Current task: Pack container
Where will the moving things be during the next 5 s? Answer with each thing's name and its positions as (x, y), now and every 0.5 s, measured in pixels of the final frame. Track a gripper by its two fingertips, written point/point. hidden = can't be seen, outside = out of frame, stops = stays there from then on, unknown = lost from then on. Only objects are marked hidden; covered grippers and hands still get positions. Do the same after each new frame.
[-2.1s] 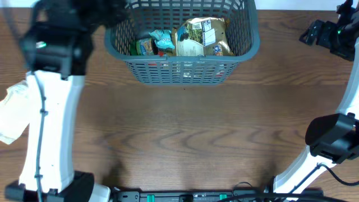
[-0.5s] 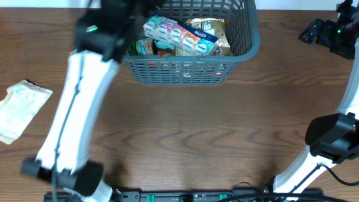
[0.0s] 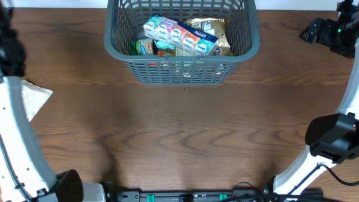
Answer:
off-white plastic pouch: (20, 111) (20, 111) (20, 111) (20, 111) (20, 111) (23, 106) (22, 93) (34, 60) (106, 25) (182, 14) (190, 15)
robot's left gripper: outside outside (15, 111)/outside (19, 117)/(1, 100) (25, 120)/(9, 105) (21, 114)/(17, 107) (15, 101)/(13, 96) (1, 30)/(6, 25) outside outside (179, 8)/(179, 15)
robot's right gripper: (305, 36)/(333, 47) (305, 37)/(333, 48) (303, 40)/(332, 51) (302, 43)/(331, 54) (301, 45)/(330, 57) (301, 47)/(329, 58) (300, 48)/(329, 60) (302, 44)/(330, 56) stops

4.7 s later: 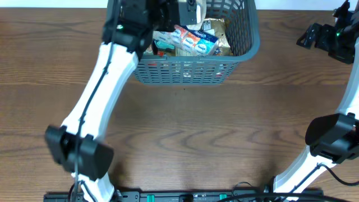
off-white plastic pouch: (190, 13) (191, 17) (183, 27) (175, 38) (169, 46) stops
robot's left gripper: outside/(177, 3) (179, 8)/(179, 18) outside/(183, 29) outside/(172, 14) outside/(164, 19) (53, 41)/(96, 40) (69, 83)/(106, 81) (79, 115)/(112, 113) (82, 117)/(114, 116) stops
robot's right gripper: (302, 43)/(330, 55) (302, 44)/(330, 55) (302, 41)/(330, 52) (301, 40)/(329, 51) (293, 28)/(323, 34) (302, 33)/(338, 41) (278, 71)/(312, 79) (247, 112)/(278, 114) (249, 118)/(280, 121) (252, 117)/(284, 120) (276, 125)/(311, 132)

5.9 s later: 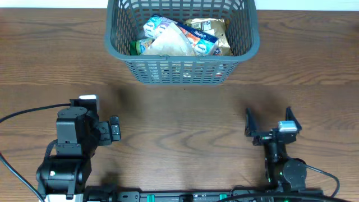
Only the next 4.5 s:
robot's left gripper: (83, 118)/(115, 116) (83, 118)/(115, 116) (83, 118)/(115, 116) (83, 118)/(115, 116) (73, 109)/(109, 108) (84, 109)/(116, 108) (87, 113)/(118, 113) (94, 112)/(125, 114) stops
robot's right gripper: (251, 110)/(282, 108) (244, 116)/(274, 110) stops

